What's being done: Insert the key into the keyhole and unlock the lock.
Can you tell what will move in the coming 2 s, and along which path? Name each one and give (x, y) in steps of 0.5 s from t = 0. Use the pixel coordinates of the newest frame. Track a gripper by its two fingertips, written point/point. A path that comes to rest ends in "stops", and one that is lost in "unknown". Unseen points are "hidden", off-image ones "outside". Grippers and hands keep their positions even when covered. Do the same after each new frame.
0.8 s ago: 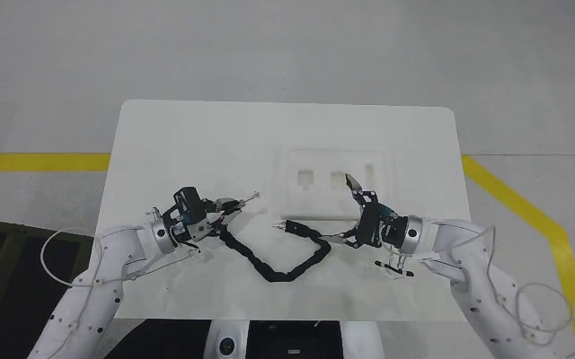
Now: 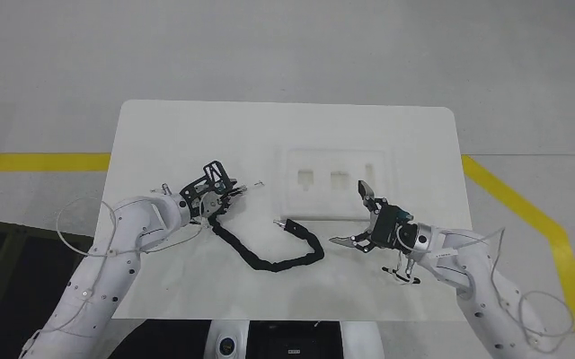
robot's left gripper: (235, 182)/(242, 195) (220, 155)/(245, 205) (183, 125)/(212, 177) (154, 125)/(189, 173) (154, 125)/(189, 173)
robot's right gripper: (329, 245)/(352, 185) (325, 248)/(347, 187) (348, 195)/(388, 148) (373, 168)/(427, 131) (373, 168)/(427, 131)

